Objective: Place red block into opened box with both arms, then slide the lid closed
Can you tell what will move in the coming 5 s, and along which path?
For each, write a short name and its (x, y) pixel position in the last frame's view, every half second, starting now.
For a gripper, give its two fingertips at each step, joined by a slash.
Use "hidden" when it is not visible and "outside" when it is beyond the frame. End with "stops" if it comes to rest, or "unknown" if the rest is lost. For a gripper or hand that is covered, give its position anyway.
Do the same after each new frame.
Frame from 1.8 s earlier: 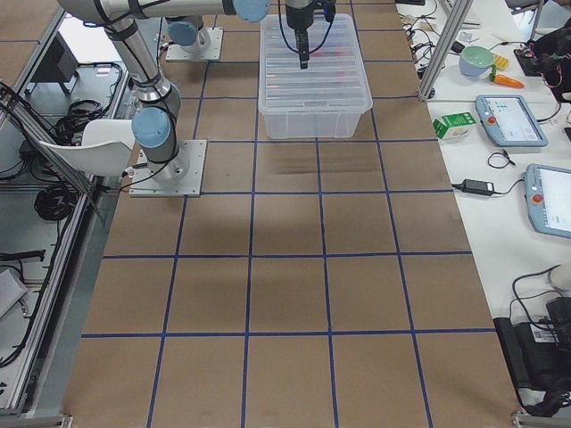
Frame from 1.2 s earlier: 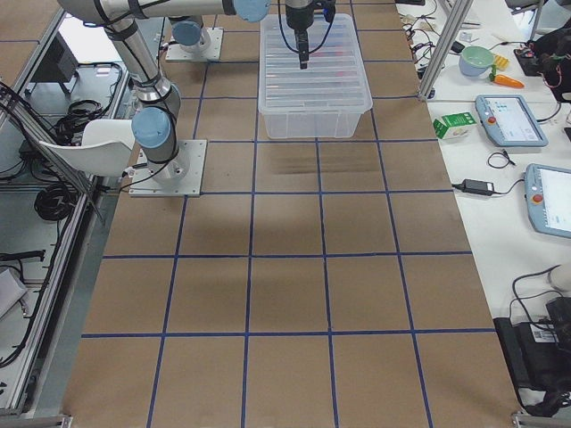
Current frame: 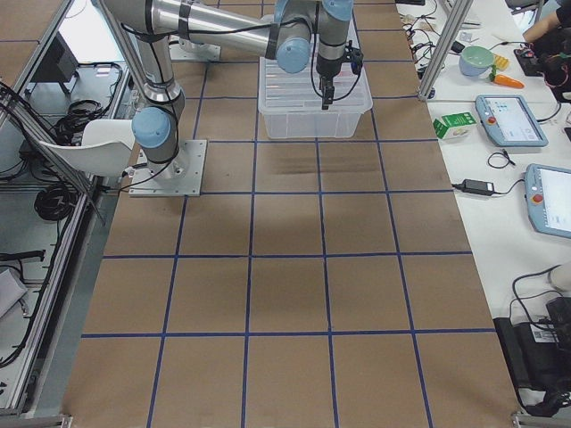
clear plastic lid: (311, 62) (312, 63) (312, 63) (312, 64) (313, 66) (313, 68) (314, 73) (315, 77) (315, 82) (315, 87) (315, 92)
robot's left gripper: outside outside outside/(309, 2) (312, 5)/(311, 13) (313, 12)/(311, 19) (314, 20)/(312, 27) (315, 26)/(312, 32) (314, 28)/(312, 34) (312, 28)/(311, 31) (316, 11)/(315, 14) outside
robot's right gripper: (322, 90)/(325, 108) (325, 101)/(328, 120) (327, 108)/(330, 126) (328, 113)/(331, 131) (330, 116)/(333, 134) (331, 120)/(333, 138) (331, 125)/(334, 144) (331, 130)/(334, 150) (333, 135)/(335, 155) (333, 140)/(334, 160) (332, 145)/(332, 166)

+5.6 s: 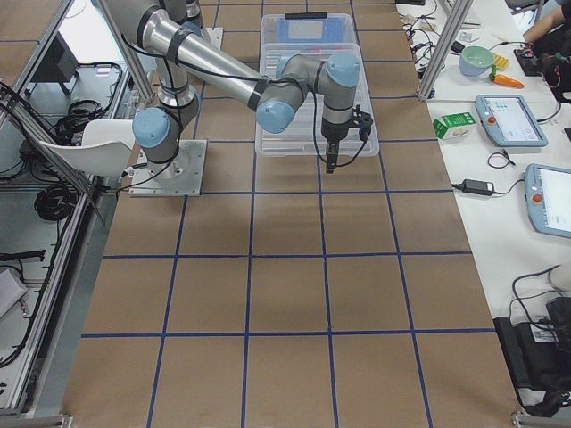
robot's left gripper: outside (309, 10)/(309, 13) (305, 25)/(304, 29) (307, 37)/(306, 41) (307, 46)/(307, 50) (306, 51)/(306, 55) (303, 55)/(303, 59) (303, 58)/(303, 61) (302, 57)/(302, 62) (305, 46)/(305, 56) (308, 23)/(308, 34)
robot's right gripper: (331, 152)/(330, 172) (331, 153)/(330, 173) (332, 152)/(330, 173) (333, 130)/(331, 151) (321, 91)/(321, 112) (315, 57)/(316, 75) stops

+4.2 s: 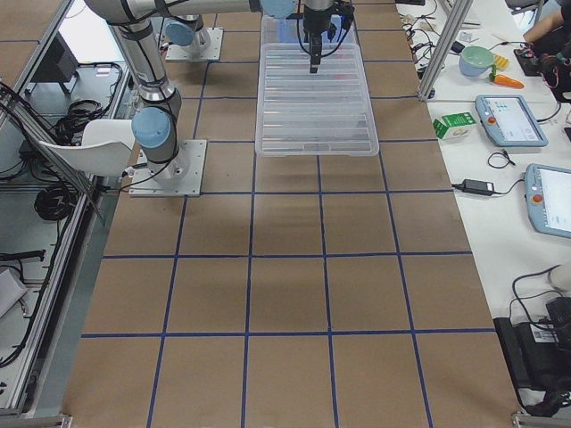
clear plastic lid: (314, 98) (314, 98) (314, 98) (314, 98) (314, 98) (314, 98) (314, 98) (314, 98) (314, 96) (314, 89) (313, 79)
robot's left gripper: (303, 52)/(303, 61) (307, 37)/(307, 47) (308, 5)/(308, 15) outside outside stops
robot's right gripper: (312, 55)/(313, 72) (312, 55)/(313, 73) (314, 57)/(315, 75) (321, 78)/(323, 97) (321, 118)/(324, 141) (320, 152)/(325, 175) (313, 160)/(318, 183) (311, 160)/(315, 183) (310, 158)/(314, 181) (313, 150)/(316, 173) (316, 136)/(318, 157)

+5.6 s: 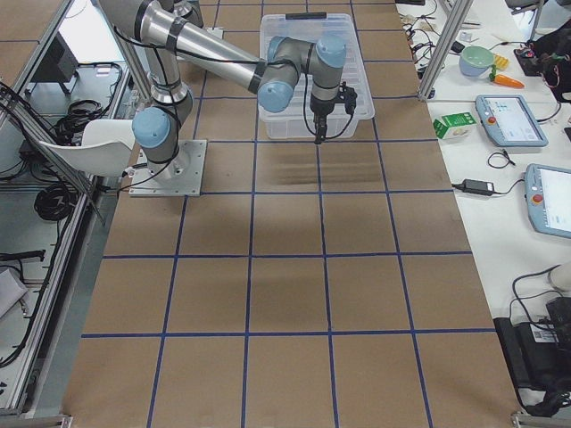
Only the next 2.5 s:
robot's right gripper: (317, 122)/(318, 142) (316, 116)/(318, 135) (316, 113)/(318, 133) (321, 106)/(324, 126) (310, 76)/(312, 96) (300, 50)/(301, 69)

